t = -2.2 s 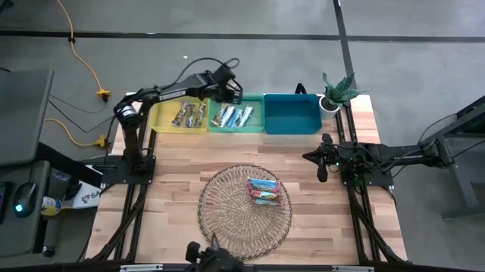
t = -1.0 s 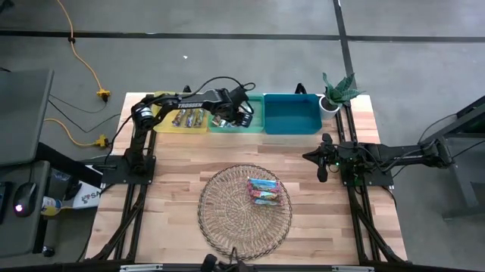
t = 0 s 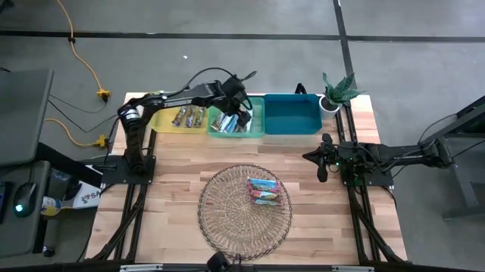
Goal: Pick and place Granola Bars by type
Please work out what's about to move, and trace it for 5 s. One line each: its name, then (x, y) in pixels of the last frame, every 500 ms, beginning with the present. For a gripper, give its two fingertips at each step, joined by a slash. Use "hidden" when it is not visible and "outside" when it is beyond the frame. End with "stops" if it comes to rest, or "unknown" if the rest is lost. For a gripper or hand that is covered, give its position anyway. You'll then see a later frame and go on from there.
robot's left gripper: (239, 111)/(249, 121) (244, 97)/(247, 111) (215, 101)/(211, 123) (198, 128)/(193, 150) (199, 131)/(196, 150) (203, 137)/(200, 156) (201, 149)/(194, 168) (195, 152)/(187, 171) stops
robot's right gripper: (302, 156)/(302, 156) (302, 156)/(302, 156) (302, 156)/(302, 156) (302, 156)/(302, 156) (302, 156)/(302, 156) (299, 153)/(299, 153) (306, 147)/(306, 147) (288, 141)/(288, 141) (261, 174)/(261, 174) (264, 192)/(264, 191) (275, 201)/(274, 194)

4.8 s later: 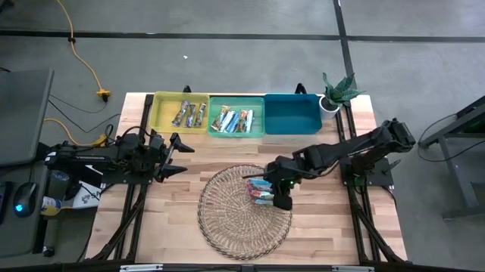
pink and white granola bar: (265, 195) (265, 195) (265, 195) (265, 195) (265, 195) (265, 195) (265, 194) (265, 193) (261, 193) (251, 189) (247, 153)
robot's right gripper: (271, 193)/(271, 189) (274, 201)/(273, 192) (272, 204)/(272, 194) (272, 203)/(272, 193) (274, 203)/(274, 193) (275, 203)/(275, 193) (273, 199)/(274, 192) (273, 196)/(273, 193) (268, 197)/(268, 194) (259, 191)/(259, 188) (249, 163)/(250, 160)

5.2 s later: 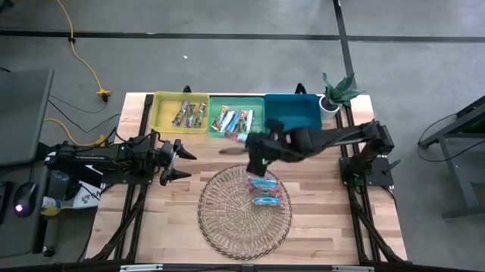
pink and white granola bar: (246, 138) (283, 90) (285, 96) (282, 103) (283, 109) (282, 116) (280, 120) stops
robot's right gripper: (252, 145)/(254, 142) (292, 97)/(294, 95) (288, 107)/(291, 106) (282, 112)/(284, 112) (280, 114)/(282, 114) (280, 116)/(282, 116) (277, 115)/(281, 115) (260, 115)/(262, 112) (259, 140)/(260, 134) (268, 177)/(269, 167) (276, 201)/(276, 191)

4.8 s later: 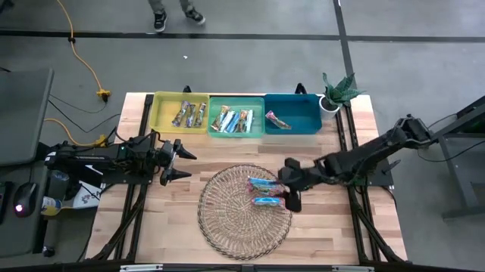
blue granola bar with pink ends: (268, 201) (268, 201) (268, 201) (268, 200) (266, 200) (264, 200) (259, 198) (252, 174) (252, 147) (268, 100) (282, 77)
robot's right gripper: (273, 195)/(274, 184) (274, 211)/(273, 200) (271, 211)/(272, 200) (273, 205)/(274, 196) (274, 206)/(274, 199) (274, 205)/(274, 202) (264, 203)/(264, 200) (257, 178)/(255, 176) (250, 155)/(250, 153) (260, 112)/(260, 110) (282, 78)/(284, 76)

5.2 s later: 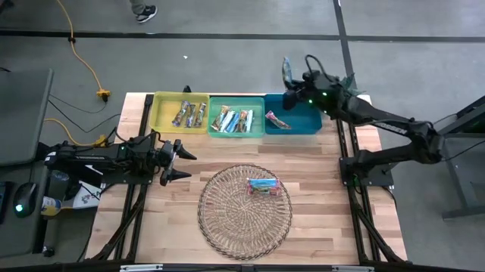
blue granola bar with pink ends: (287, 74) (283, 101) (284, 114) stops
robot's right gripper: (285, 82)/(287, 81) (283, 108)/(285, 107) (284, 120)/(287, 119) (277, 118)/(282, 115) (264, 102)/(266, 96) (278, 130)/(275, 123) (258, 169)/(257, 161) (264, 184)/(264, 175) (263, 197)/(263, 190) (265, 201)/(265, 190) (262, 196)/(262, 186)

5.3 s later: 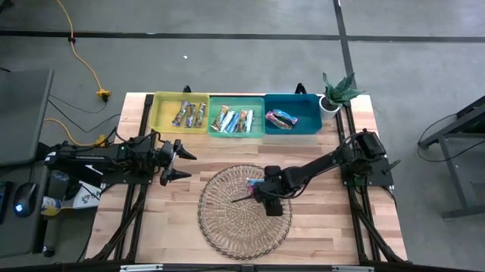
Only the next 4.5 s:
brown granola bar with pink ends: (264, 190) (264, 190) (263, 189) (260, 187) (253, 181) (248, 172) (251, 146) (264, 104) (292, 82) (294, 106)
robot's right gripper: (265, 198)/(265, 188) (266, 196)/(266, 188) (266, 195)/(266, 190) (266, 194)/(266, 190) (256, 193)/(257, 189) (246, 175)/(245, 171) (248, 154)/(248, 149) (257, 104)/(260, 100) (290, 81)/(294, 79) (289, 111)/(293, 110)

